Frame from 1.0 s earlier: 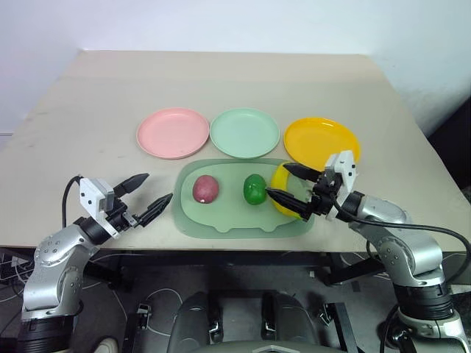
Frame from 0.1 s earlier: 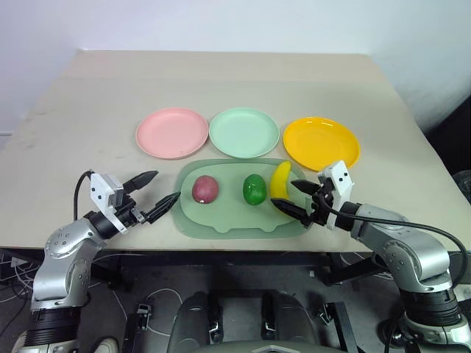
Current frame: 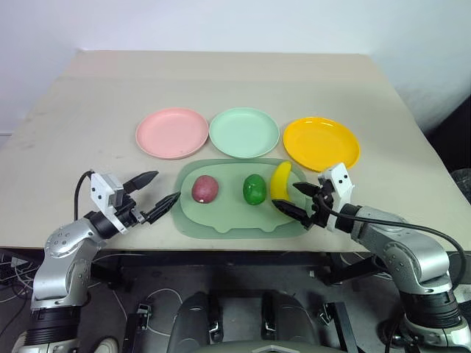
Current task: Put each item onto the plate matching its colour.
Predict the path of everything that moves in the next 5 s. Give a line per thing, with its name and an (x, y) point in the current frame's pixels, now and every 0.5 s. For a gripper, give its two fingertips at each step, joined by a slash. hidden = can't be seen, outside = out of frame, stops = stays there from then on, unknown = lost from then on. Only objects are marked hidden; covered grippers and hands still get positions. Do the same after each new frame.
yellow banana: (283, 189) (283, 189) (283, 178) (302, 133) (314, 140) stops
green lime: (255, 189) (255, 189) (255, 189) (254, 189) (249, 189) (249, 189) (249, 189) (246, 169) (243, 143) (240, 138) (244, 145)
right gripper: (272, 200)/(292, 184) (273, 209)/(292, 195) (279, 201)/(295, 191) (295, 156)/(313, 144) (304, 152)/(321, 135) (289, 149)/(314, 136) (241, 182)/(263, 171) (234, 172)/(255, 160) (231, 151)/(252, 138) (229, 143)/(244, 128) (222, 143)/(244, 129)

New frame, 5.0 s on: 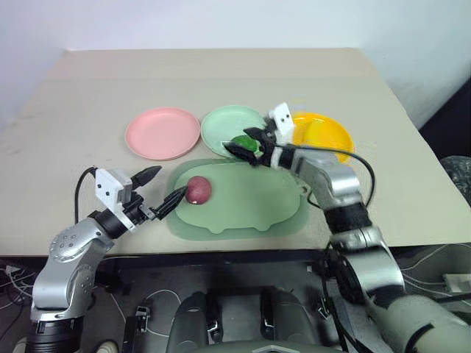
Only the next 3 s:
reddish-purple round fruit: (198, 190) (200, 189) (199, 185) (174, 157) (162, 138) (171, 142) (172, 145)
left gripper: (161, 166)/(188, 186) (179, 168)/(204, 187) (196, 169)/(215, 183) (168, 145)/(190, 153) (155, 129)/(178, 133) (163, 131)/(189, 139) (164, 131)/(191, 142)
right gripper: (222, 143)/(244, 129) (241, 160)/(262, 144) (258, 172)/(279, 154) stops

